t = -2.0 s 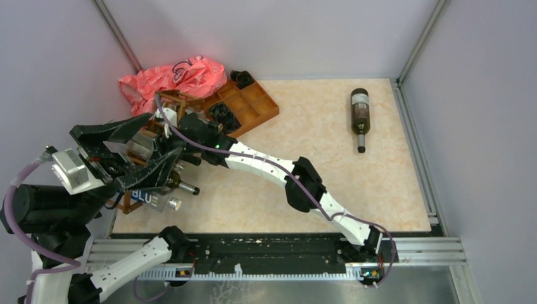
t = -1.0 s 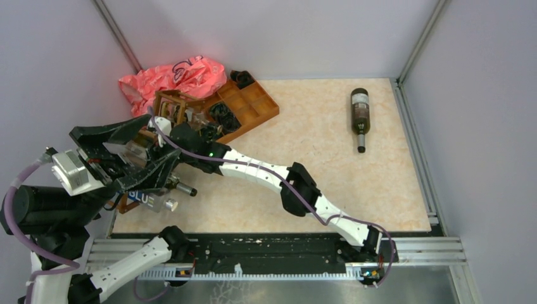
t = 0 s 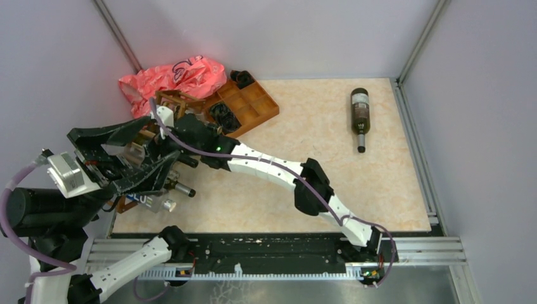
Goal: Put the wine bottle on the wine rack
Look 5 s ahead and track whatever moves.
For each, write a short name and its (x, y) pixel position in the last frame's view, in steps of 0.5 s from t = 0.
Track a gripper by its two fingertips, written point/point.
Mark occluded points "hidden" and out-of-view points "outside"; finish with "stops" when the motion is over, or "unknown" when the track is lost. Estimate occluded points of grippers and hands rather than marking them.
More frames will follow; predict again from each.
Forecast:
robot's left gripper: (150, 117)/(178, 149) (171, 124)/(192, 157) (221, 87)/(235, 111) (231, 57)/(238, 67) (234, 58)/(246, 71) (233, 91)/(255, 107) (232, 110)/(254, 125) stops
robot's right gripper: (140, 167)/(155, 148) (198, 173)/(211, 152) (256, 159)/(275, 141) (276, 154)/(296, 141) (285, 149)/(307, 138) (322, 139)/(345, 137) (339, 138)/(362, 141) (343, 141)/(366, 144) (349, 142)/(373, 147) (350, 128)/(373, 133) (351, 136)/(369, 140)

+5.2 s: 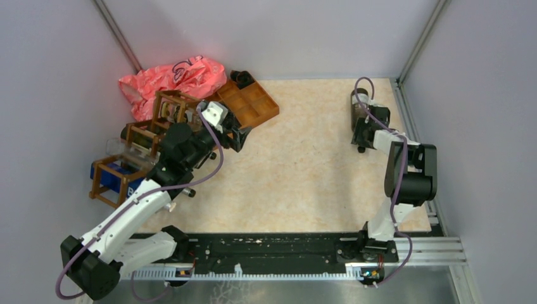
dark green wine bottle with brown and white label: (360, 115) (362, 114) (359, 119) (349, 125) (338, 130) (329, 133) (322, 135) (316, 136) (311, 138) (306, 140) (300, 146)
robot's right gripper: (355, 142)/(366, 144) (356, 142)/(361, 143) (352, 145)/(357, 147) (344, 149)/(348, 152) (336, 152)/(340, 155) (331, 154)/(334, 156) (326, 154)/(328, 157) (323, 154)/(326, 157) (322, 152)/(324, 155) (319, 154)/(322, 157) (311, 165)/(314, 167)

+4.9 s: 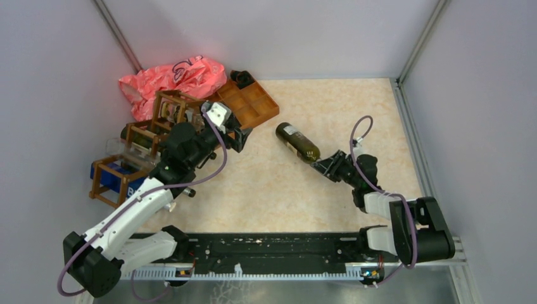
dark green wine bottle with brown and white label: (300, 145) (295, 149) (294, 149) (296, 146) (294, 145) (291, 149) (288, 153) (283, 153) (280, 149) (281, 145) (281, 140)
robot's right gripper: (312, 164)/(315, 166) (304, 174)/(307, 175) (300, 178)/(304, 178) (298, 177)/(303, 177) (297, 176)/(302, 176) (296, 175)/(302, 176) (294, 180)/(297, 180) (289, 179)/(292, 181) (288, 176)/(290, 177) (289, 172)/(291, 173) (288, 167)/(290, 169)

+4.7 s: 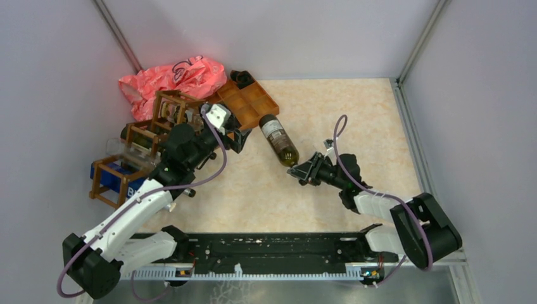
dark green wine bottle with brown and white label: (281, 144) (280, 137) (279, 129) (278, 121) (277, 113) (274, 105) (262, 95) (226, 88) (187, 90) (172, 99) (163, 106)
robot's left gripper: (229, 111)/(251, 128) (226, 111)/(249, 127) (219, 108)/(243, 124) (213, 106)/(238, 122) (208, 108)/(233, 125) (204, 107)/(229, 124) (198, 102)/(225, 120) (189, 100)/(218, 116) (173, 101)/(204, 116) (163, 106)/(195, 120) (158, 109)/(191, 122)
robot's right gripper: (289, 170)/(291, 172) (288, 164)/(290, 165) (286, 156)/(289, 157) (286, 151)/(288, 152) (283, 144)/(286, 146) (280, 135)/(282, 137) (270, 125)/(272, 127) (242, 116)/(244, 118) (202, 121)/(205, 122) (178, 127)/(181, 128) (178, 131)/(182, 132)

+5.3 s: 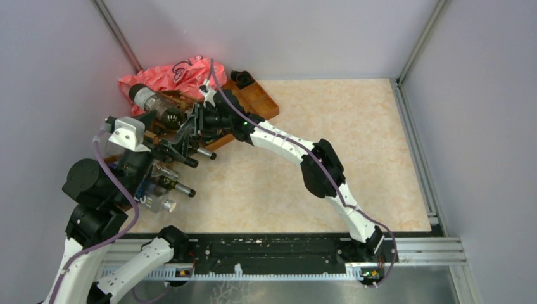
robot's left gripper: (158, 110)/(191, 123) (158, 110)/(191, 123) (157, 110)/(190, 123) (164, 113)/(195, 128) (189, 121)/(213, 137) (210, 119)/(232, 132) (219, 114)/(241, 126) (215, 103)/(238, 118) stops
robot's right gripper: (178, 134)/(182, 135) (180, 139)/(185, 138) (175, 133)/(189, 131) (200, 147)/(216, 138) (258, 150)/(275, 136) (298, 138)/(321, 130) (317, 123)/(339, 121) (327, 107)/(351, 107) (342, 100)/(364, 108) (345, 103)/(366, 112) (346, 104)/(368, 114)

